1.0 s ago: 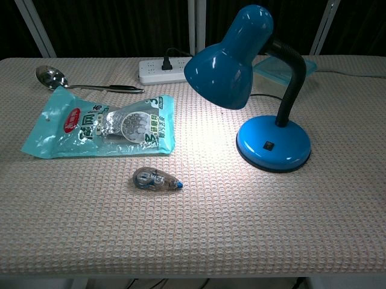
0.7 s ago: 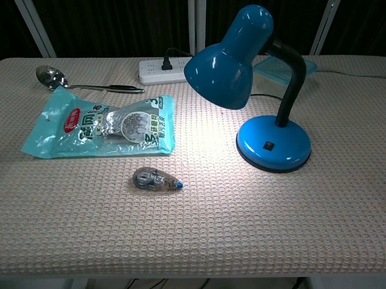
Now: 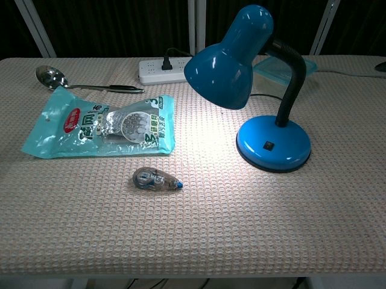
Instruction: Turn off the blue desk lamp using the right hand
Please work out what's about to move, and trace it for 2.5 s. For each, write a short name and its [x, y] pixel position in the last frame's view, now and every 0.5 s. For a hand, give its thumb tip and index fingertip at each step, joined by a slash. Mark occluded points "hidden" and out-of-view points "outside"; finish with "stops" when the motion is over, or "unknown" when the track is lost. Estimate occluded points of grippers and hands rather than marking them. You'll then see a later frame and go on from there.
right robot hand: [385, 123]/[375, 68] [327, 170]/[283, 126] [309, 178]/[268, 140] [307, 180]/[265, 146] [317, 180]/[275, 140] [356, 158]/[317, 109]

